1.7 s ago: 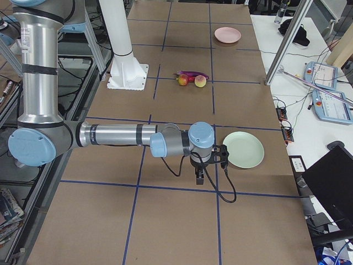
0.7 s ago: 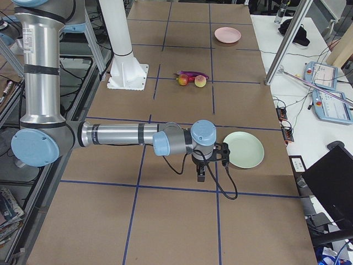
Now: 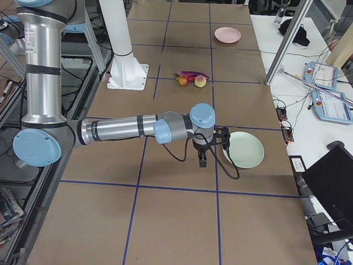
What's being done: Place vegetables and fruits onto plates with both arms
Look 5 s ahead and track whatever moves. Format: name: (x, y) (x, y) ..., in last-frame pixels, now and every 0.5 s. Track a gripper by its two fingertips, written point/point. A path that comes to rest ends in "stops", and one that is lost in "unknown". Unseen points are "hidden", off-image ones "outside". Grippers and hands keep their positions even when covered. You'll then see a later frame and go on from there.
red-yellow pomegranate: (183, 80) (183, 80) (183, 80) (183, 80) (183, 80) (183, 80) (183, 80) (190, 84) (203, 92) (215, 99) (232, 125)
robot's left gripper: outside outside outside outside outside outside outside outside outside (203, 9)/(199, 11) (202, 29)/(198, 32)
robot's right gripper: (202, 144)/(203, 162) (202, 108)/(202, 123) (199, 77)/(197, 89) (189, 69)/(187, 78) (187, 70)/(185, 79) (185, 74)/(183, 82) (184, 76)/(182, 83) (184, 77)/(182, 83) (188, 75)/(186, 81) (214, 95)/(215, 103) (239, 127)/(242, 137)

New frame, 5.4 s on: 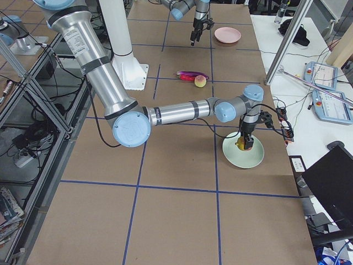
red-yellow pomegranate: (244, 144) (240, 146) (236, 149) stops
purple eggplant: (192, 75) (192, 75) (192, 75) (194, 73) (198, 70) (213, 47) (223, 33) (227, 28) (227, 29) stops
robot's left gripper: (197, 43)/(192, 47) (193, 60)/(189, 66) (190, 69)/(187, 74) (187, 72)/(186, 75) (189, 71)/(188, 73) (206, 46)/(206, 48) (220, 27)/(221, 29) (221, 26)/(221, 29) stops
robot's right gripper: (242, 139)/(245, 149) (237, 142)/(241, 151) (237, 139)/(241, 151) (237, 139)/(241, 151) (238, 136)/(242, 148) (234, 105)/(234, 118) (214, 78)/(211, 90) (205, 72)/(202, 83) (204, 74)/(199, 84) (204, 73)/(197, 82) (201, 75)/(195, 83)

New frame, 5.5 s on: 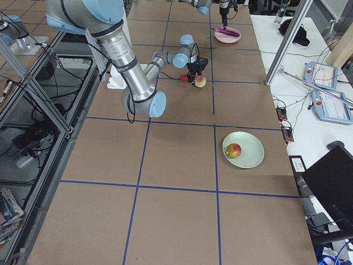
yellow-pink peach: (200, 81) (201, 82) (201, 82) (205, 86) (224, 106) (244, 126) (251, 137) (251, 143) (251, 146) stops
red chili pepper: (191, 78) (191, 78) (191, 78) (191, 78) (191, 78) (191, 78) (191, 78) (191, 78) (200, 68) (213, 53) (226, 39)
robot's left gripper: (222, 24)/(223, 30) (222, 24)/(223, 30) (222, 23)/(223, 29) (219, 26)/(221, 32) (208, 47)/(207, 51) (200, 61)/(198, 66) (197, 70)/(195, 76) (193, 75)/(191, 81) (192, 77)/(191, 79) (204, 65)/(204, 66) (224, 41)/(225, 43)
robot's right gripper: (199, 76)/(194, 85) (200, 76)/(195, 85) (200, 78)/(196, 86) (204, 80)/(201, 86) (226, 93)/(224, 100) (245, 122)/(244, 129) (249, 138)/(249, 145) (249, 137)/(248, 146) (249, 135)/(248, 145) (249, 124)/(248, 134) (237, 110)/(236, 123)

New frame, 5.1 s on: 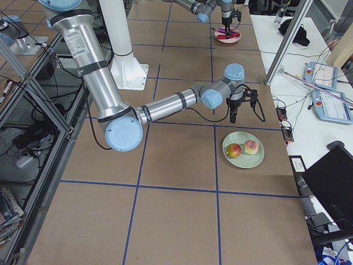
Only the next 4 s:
robot's left gripper: (226, 38)/(226, 40) (227, 33)/(227, 35) (227, 30)/(227, 35) (224, 12)/(224, 15) (214, 1)/(213, 3) outside outside outside outside
robot's right gripper: (235, 109)/(234, 122) (231, 108)/(229, 122) (230, 109)/(228, 123) (227, 126)/(225, 142) (216, 148)/(216, 167) (212, 155)/(212, 174) (204, 151)/(205, 169) (199, 152)/(200, 171) (197, 155)/(197, 173)

